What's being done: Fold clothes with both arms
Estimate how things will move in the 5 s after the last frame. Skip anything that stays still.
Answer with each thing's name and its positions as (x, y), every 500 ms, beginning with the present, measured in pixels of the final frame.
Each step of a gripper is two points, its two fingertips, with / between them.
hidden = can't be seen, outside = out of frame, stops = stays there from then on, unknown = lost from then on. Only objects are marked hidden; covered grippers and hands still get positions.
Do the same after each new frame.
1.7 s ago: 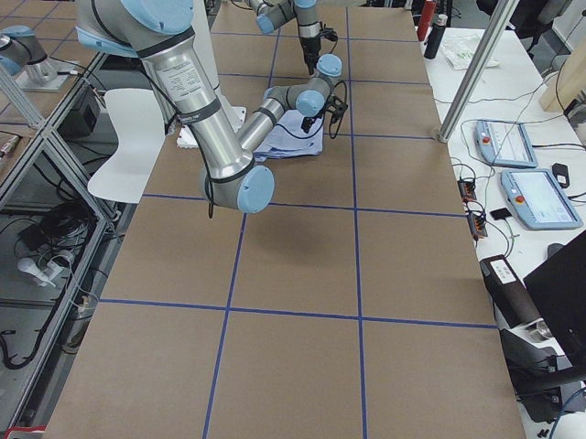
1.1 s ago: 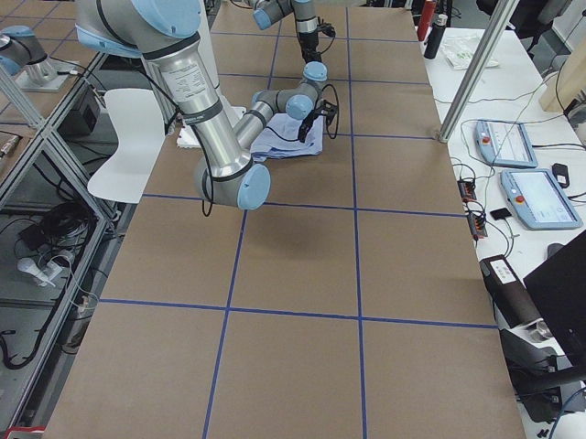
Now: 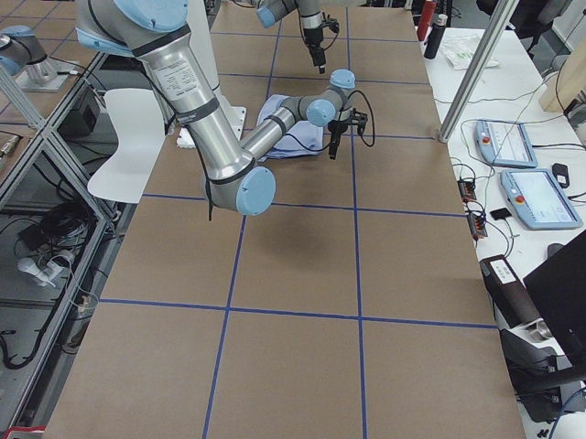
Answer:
robot's left gripper: (316, 67)/(322, 74) (337, 46)/(339, 54) (357, 16)/(355, 27) outside/(367, 1) outside outside outside outside outside outside outside
robot's right gripper: (335, 143)/(331, 158) (358, 150)/(358, 168) (369, 169)/(373, 192) (367, 206)/(376, 232) (351, 239)/(361, 267) (335, 260)/(343, 291) (328, 281)/(335, 313) (328, 279)/(334, 311) (326, 274)/(331, 306) (324, 274)/(329, 306) (315, 280)/(318, 312)

